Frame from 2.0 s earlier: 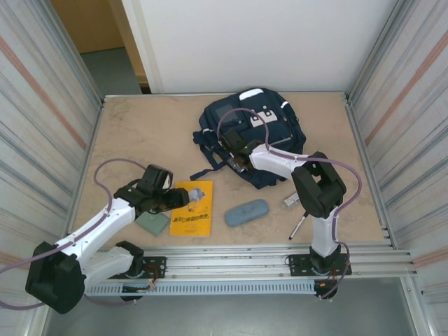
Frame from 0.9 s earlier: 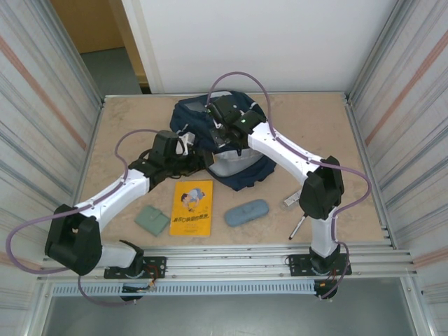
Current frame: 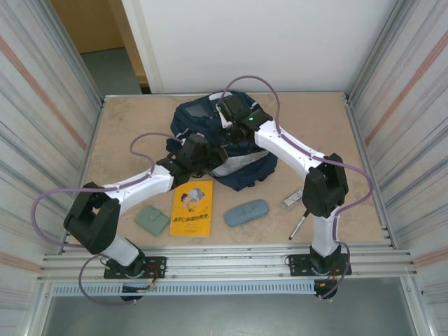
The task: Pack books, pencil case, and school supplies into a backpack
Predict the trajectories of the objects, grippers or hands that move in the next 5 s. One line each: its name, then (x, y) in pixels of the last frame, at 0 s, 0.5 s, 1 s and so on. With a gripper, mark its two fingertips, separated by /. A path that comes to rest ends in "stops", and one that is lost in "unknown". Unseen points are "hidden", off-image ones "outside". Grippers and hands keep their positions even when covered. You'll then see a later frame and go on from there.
navy backpack: (225, 139) (224, 136) (224, 135) (224, 133) (221, 131) (217, 129) stops
left gripper: (223, 149)/(227, 158) (220, 151)/(222, 158) (218, 151)/(220, 157) (217, 148)/(219, 154) (212, 139)/(214, 146) (203, 142)/(205, 149) (193, 166)/(195, 173) (188, 187)/(190, 196) stops
right gripper: (218, 134)/(221, 144) (226, 133)/(227, 142) (237, 138)/(243, 152) (247, 145)/(256, 162) (240, 134)/(243, 142) (229, 122)/(232, 128) (229, 147)/(228, 153) (223, 172)/(223, 180) (219, 181)/(219, 189) (214, 190)/(214, 197) (213, 193)/(213, 201)

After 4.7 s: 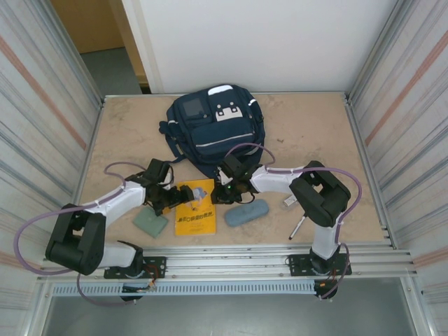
yellow book: (195, 207) (194, 203) (193, 199) (193, 196) (191, 174) (190, 151) (195, 152) (233, 140) (300, 137) (299, 151) (289, 157)
left gripper: (190, 190)/(193, 199) (189, 188)/(192, 196) (189, 185)/(190, 193) (188, 183)/(189, 190) (185, 165)/(185, 171) (182, 147)/(181, 153) (185, 149)/(184, 155) (199, 140)/(204, 146) (235, 149)/(231, 159) (236, 152)/(231, 160) (238, 146)/(233, 153)
right gripper: (213, 193)/(213, 201) (212, 193)/(213, 202) (212, 194)/(212, 202) (211, 194)/(212, 203) (207, 178)/(211, 194) (202, 162)/(211, 185) (213, 156)/(218, 170) (247, 145)/(251, 154) (308, 149)/(308, 156) (308, 158)/(307, 165) (299, 159)/(299, 166)

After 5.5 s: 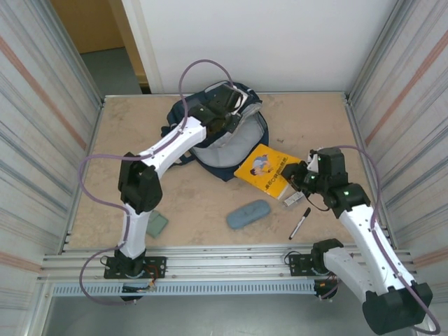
navy backpack: (219, 131) (239, 148) (239, 148) (227, 142) (222, 138) (221, 136) (222, 136) (221, 135) (219, 128) stops
yellow book: (268, 171) (244, 153) (227, 137) hidden (218, 131) hidden hidden hidden hidden hidden hidden
left gripper: (237, 125)/(232, 132) (249, 131)/(242, 139) (249, 134)/(242, 142) (240, 128)/(234, 136) (233, 124)/(228, 132) (242, 131)/(234, 142) (193, 132)/(192, 140) (190, 140)/(188, 147) (189, 146)/(188, 153) (197, 149)/(195, 155) (194, 146)/(193, 153)
right gripper: (285, 168)/(283, 174) (262, 150)/(261, 156) (249, 139)/(247, 146) (236, 142)/(233, 150) (234, 133)/(236, 145) (280, 134)/(280, 142) (250, 146)/(248, 155) (240, 157)/(240, 165) (256, 139)/(255, 146) (262, 134)/(260, 141) (239, 155)/(239, 162)

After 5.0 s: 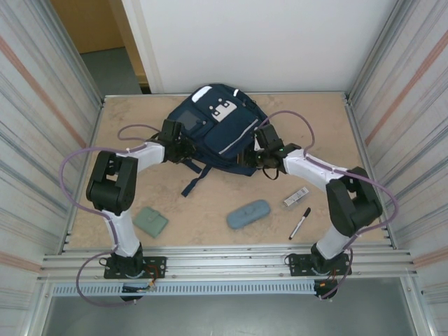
navy backpack: (219, 129) (209, 130) (205, 135) (209, 136) stops
left gripper: (194, 146)/(193, 153) (196, 156)/(194, 162) (207, 164)/(205, 170) stops
right gripper: (239, 155)/(239, 162) (238, 149)/(238, 156) (239, 142)/(238, 150) (219, 172)/(221, 181) (209, 177)/(211, 184) (204, 176)/(206, 182) (207, 172)/(209, 177) (209, 174)/(212, 179) (211, 176)/(214, 181) (210, 176)/(212, 181) (208, 175)/(210, 180)

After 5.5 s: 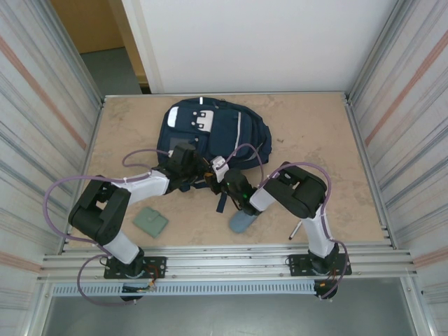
navy backpack: (212, 136) (213, 136) (213, 136) (212, 137) (212, 137) (212, 137) (213, 137) (210, 138) (215, 134) (222, 128) (221, 131)
left gripper: (209, 164)/(206, 170) (209, 164)/(206, 170) (208, 164)/(206, 170) (205, 166)/(203, 172) (203, 167)/(201, 174) (203, 167)/(202, 174) (204, 167)/(203, 174) (199, 166)/(197, 173) (195, 153)/(193, 160) (194, 136)/(191, 144) (211, 154)/(211, 161)
right gripper: (206, 174)/(208, 179) (209, 176)/(211, 181) (215, 176)/(218, 178) (213, 179)/(215, 183) (209, 184)/(211, 189) (208, 183)/(209, 188) (207, 182)/(207, 188) (213, 180)/(213, 187) (224, 176)/(224, 183) (234, 172)/(234, 180) (226, 174)/(228, 183)

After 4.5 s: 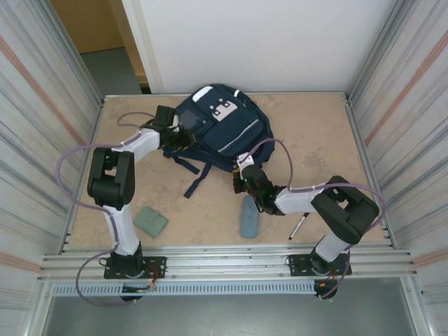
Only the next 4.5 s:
navy backpack: (222, 128) (221, 131) (221, 134) (224, 137) (228, 139) (232, 141) (231, 141) (229, 141) (227, 140) (225, 140)
left gripper: (194, 136)/(191, 144) (211, 154)/(211, 161) (213, 161)/(213, 168) (207, 159)/(207, 167) (202, 155)/(202, 163) (196, 151)/(197, 158) (197, 158)/(197, 165) (195, 161)/(195, 167) (193, 161)/(193, 167) (192, 160)/(192, 167)
right gripper: (234, 172)/(234, 180) (226, 174)/(228, 183) (229, 174)/(231, 182) (228, 174)/(230, 181) (221, 174)/(223, 181) (214, 174)/(217, 181) (220, 180)/(224, 187) (225, 182)/(228, 189) (229, 180)/(232, 188) (232, 179)/(234, 187)

